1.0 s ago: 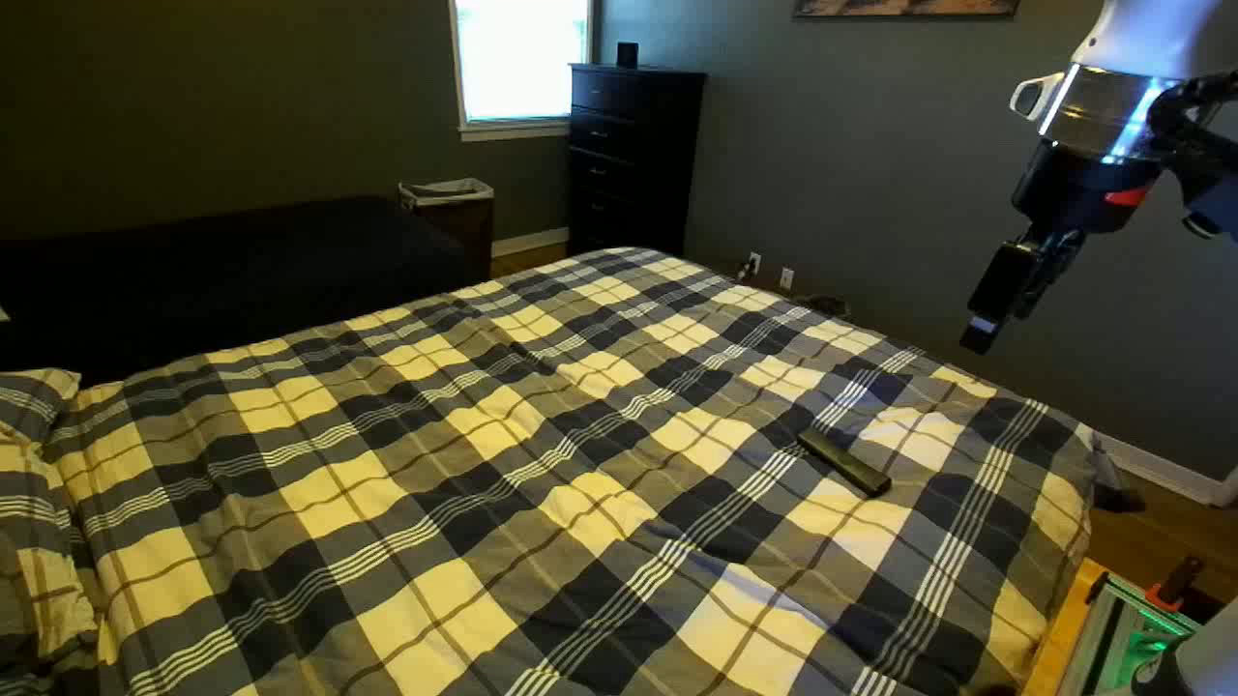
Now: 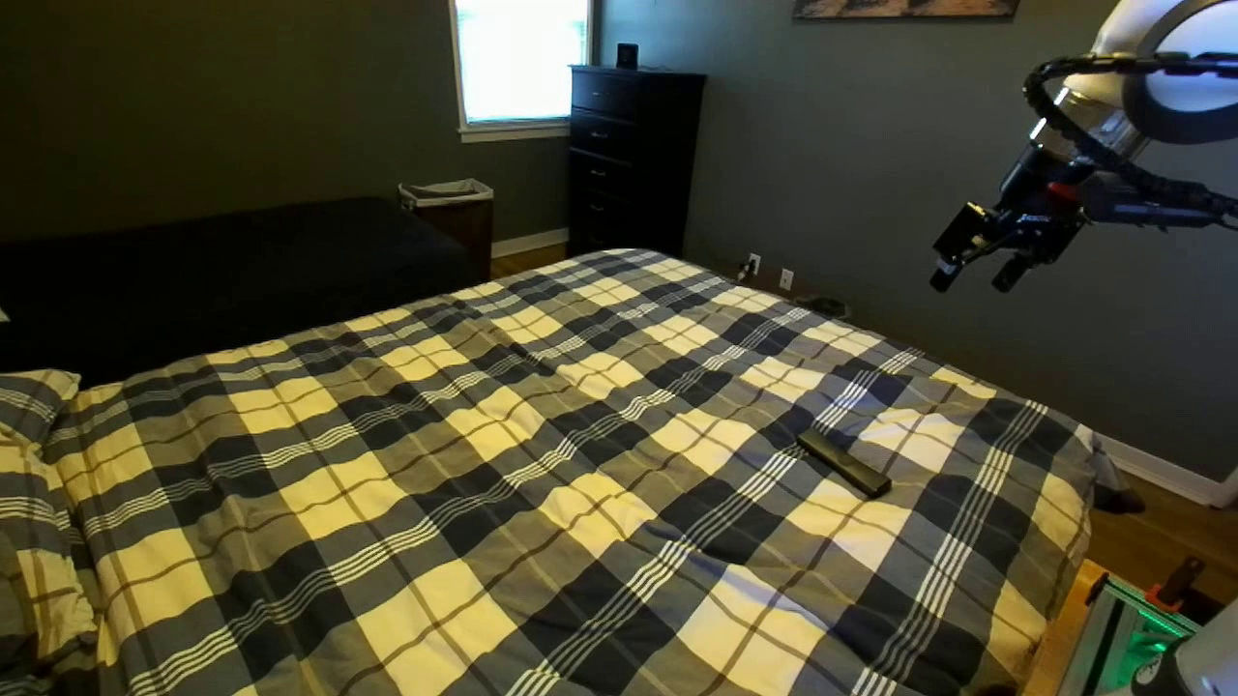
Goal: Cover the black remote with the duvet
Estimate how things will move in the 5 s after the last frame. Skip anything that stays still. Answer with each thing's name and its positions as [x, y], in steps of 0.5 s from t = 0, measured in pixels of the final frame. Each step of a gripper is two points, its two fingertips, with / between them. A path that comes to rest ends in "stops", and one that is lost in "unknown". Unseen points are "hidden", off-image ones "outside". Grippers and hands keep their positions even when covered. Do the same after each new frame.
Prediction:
gripper: [996, 287]/[938, 288] [1060, 319]/[998, 309] [1066, 329]/[1003, 317] [1068, 345]/[1007, 326] [1036, 376]/[984, 353] [1007, 394]/[961, 369] [1004, 401]/[959, 377] [987, 408]/[945, 385] [964, 423]/[925, 403] [956, 428]/[939, 419] [922, 410]/[921, 410]

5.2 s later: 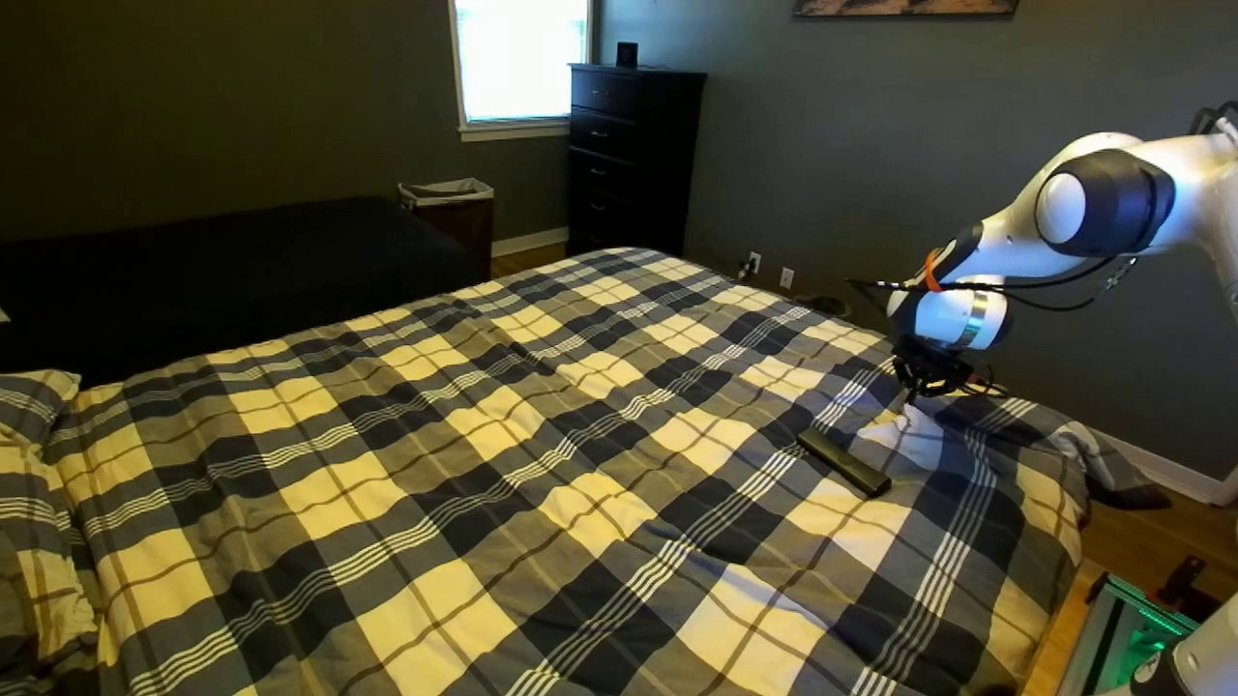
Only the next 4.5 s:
black remote: [843, 462] [843, 462] [841, 462] [839, 462] [831, 464] [817, 467] [812, 470] hidden hidden hidden
gripper: [912, 404]/[911, 404] [882, 373]/[882, 373] [838, 352]/[837, 352] [814, 350]/[814, 350] [805, 348]/[805, 348] [811, 348]/[810, 348] [805, 353]/[799, 352] [826, 353]/[807, 350] [876, 343]/[848, 345] [919, 327]/[883, 339]

